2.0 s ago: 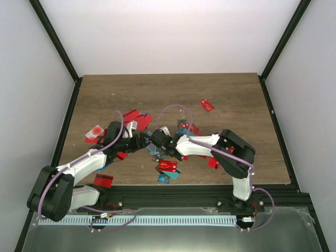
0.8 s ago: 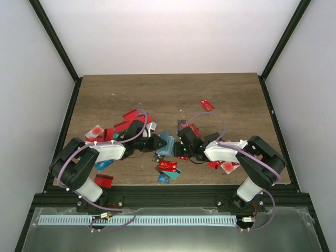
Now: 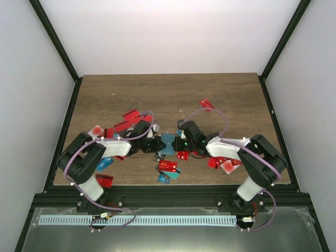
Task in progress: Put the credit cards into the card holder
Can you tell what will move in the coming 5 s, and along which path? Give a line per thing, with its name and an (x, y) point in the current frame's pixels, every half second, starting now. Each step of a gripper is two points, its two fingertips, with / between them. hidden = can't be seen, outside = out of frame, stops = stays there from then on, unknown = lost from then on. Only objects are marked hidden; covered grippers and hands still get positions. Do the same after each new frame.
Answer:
robot's left gripper: (165, 146)/(165, 146) (165, 145)/(165, 145) (158, 141)/(160, 141) (156, 141)/(158, 141) (157, 140)/(160, 140) (157, 140)/(159, 140) (158, 140)/(161, 140) (161, 138)/(164, 138) stops
robot's right gripper: (173, 144)/(173, 144) (164, 139)/(167, 139) (162, 139)/(167, 139) (164, 140)/(165, 140) (164, 139)/(165, 140) (164, 138)/(164, 138) (165, 139)/(165, 139) (170, 141)/(171, 141) (168, 137)/(170, 137) stops

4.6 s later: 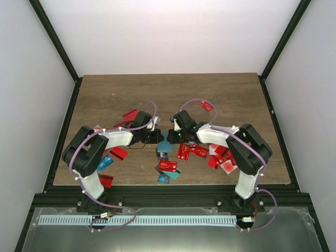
teal-blue card holder: (165, 142) (165, 142) (165, 142) (165, 143) (164, 146) (163, 149) stops
robot's left gripper: (163, 138)/(163, 138) (163, 138)/(163, 138) (163, 138)/(164, 138) (164, 138)/(164, 138) (164, 139)/(164, 139) (165, 140)/(165, 140) (164, 140)/(164, 140) (150, 122)/(159, 121) (95, 121)/(114, 114) (88, 130)/(106, 125) (89, 117)/(107, 114)
robot's right gripper: (168, 139)/(169, 139) (167, 138)/(168, 138) (167, 139)/(167, 139) (167, 139)/(167, 139) (165, 144)/(165, 144) (164, 150)/(164, 150) (164, 154)/(164, 154) (160, 133)/(178, 129) (212, 109)/(232, 113) (221, 123)/(241, 125) (220, 116)/(239, 116)

